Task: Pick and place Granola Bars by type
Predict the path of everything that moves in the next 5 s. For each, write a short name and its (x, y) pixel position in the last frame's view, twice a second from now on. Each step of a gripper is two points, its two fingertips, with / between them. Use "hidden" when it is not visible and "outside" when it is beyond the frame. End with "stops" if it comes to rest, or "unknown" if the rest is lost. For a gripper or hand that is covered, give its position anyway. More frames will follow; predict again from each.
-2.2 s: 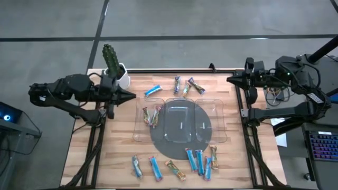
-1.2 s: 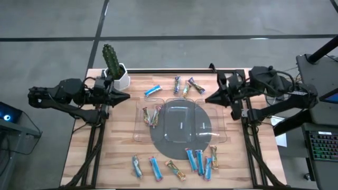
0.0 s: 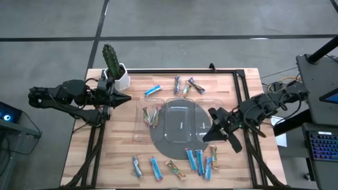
robot's right gripper: (203, 140)/(203, 140) (219, 155)/(219, 155) (221, 156)/(221, 156) (212, 162)/(212, 162) (209, 170)/(205, 166) (215, 168)/(207, 163) (212, 167)/(205, 164) (214, 168)/(206, 164) (213, 168)/(205, 165) (210, 169)/(204, 167) (205, 172)/(203, 171)

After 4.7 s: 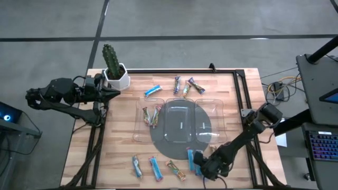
blue granola bar: (204, 169) (203, 165) (202, 161) (193, 146) (181, 124) (171, 101) (156, 105) (151, 113) (147, 122) (148, 134) (149, 137)
robot's right gripper: (208, 171)/(203, 168) (205, 171)/(205, 170) (205, 168)/(204, 167) (188, 148)/(188, 147) (179, 124)/(178, 123) (168, 105)/(168, 104) (154, 108)/(154, 107) (150, 122)/(150, 121) (144, 127)/(144, 127) (148, 131)/(147, 127) (148, 133)/(146, 128)

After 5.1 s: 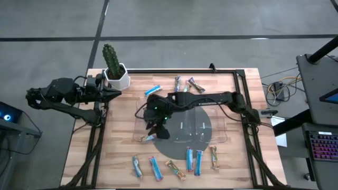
robot's left gripper: (129, 96)/(129, 96) (129, 96)/(129, 96) (129, 96)/(129, 96) (129, 96)/(129, 96) (129, 96)/(129, 96) (132, 97)/(132, 97) (133, 95)/(133, 95) (140, 104)/(140, 104) (152, 114)/(152, 114) (160, 135)/(158, 142) (158, 153)/(155, 159)
robot's right gripper: (149, 134)/(147, 130) (159, 126)/(156, 122) (185, 115)/(182, 111) (199, 108)/(197, 104) (212, 101)/(212, 101) (225, 99)/(225, 99) (238, 98)/(238, 98) (241, 94)/(241, 94) stops

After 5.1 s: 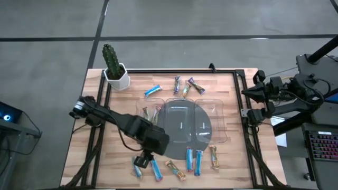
robot's left gripper: (157, 153)/(153, 159) (160, 153)/(158, 159) (160, 158)/(156, 165) (164, 162)/(157, 169) (159, 161)/(151, 167) (156, 161)/(149, 166) (157, 163)/(153, 166) (158, 164)/(155, 166) (161, 156)/(158, 158) (158, 130)/(157, 133) (148, 123)/(147, 126)

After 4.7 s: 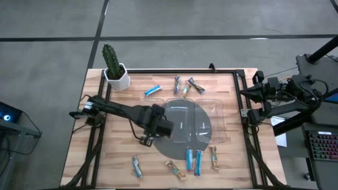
blue granola bar: hidden hidden hidden (153, 122) (149, 129) stops
robot's left gripper: (155, 126)/(154, 129) (146, 123)/(146, 127) (146, 123)/(146, 126) (148, 122)/(148, 125) (146, 123)/(146, 128) (144, 121)/(144, 129) (157, 125)/(157, 131) (168, 130)/(168, 130) (159, 118)/(159, 118) (145, 105)/(145, 105) (142, 103)/(142, 103)
robot's right gripper: (239, 92)/(239, 92) (239, 92)/(239, 92) (239, 91)/(239, 91) (239, 91)/(239, 91) (239, 91)/(239, 91) (239, 91)/(239, 91) (239, 91)/(239, 91) (239, 91)/(239, 91) (225, 103)/(225, 103) (212, 119)/(212, 119) (196, 140)/(196, 140)

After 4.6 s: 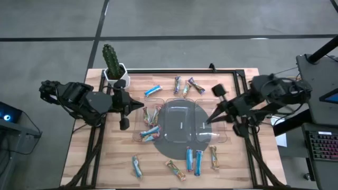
robot's left gripper: (144, 104)/(144, 104) (141, 103)/(141, 103) (140, 103)/(140, 103) (137, 102)/(137, 102) (137, 102)/(137, 102) (137, 102)/(137, 102) (137, 102)/(137, 102) (137, 102)/(137, 102) (137, 102)/(137, 102) (137, 100)/(137, 100) (137, 98)/(137, 98)
robot's right gripper: (207, 123)/(207, 123) (193, 143)/(193, 143) (184, 154)/(184, 154) (188, 161)/(182, 156) (193, 163)/(184, 159) (192, 167)/(184, 165) (194, 167)/(187, 164) (200, 159)/(193, 153) (202, 157)/(194, 151) (199, 158)/(192, 154) (193, 161)/(186, 158)

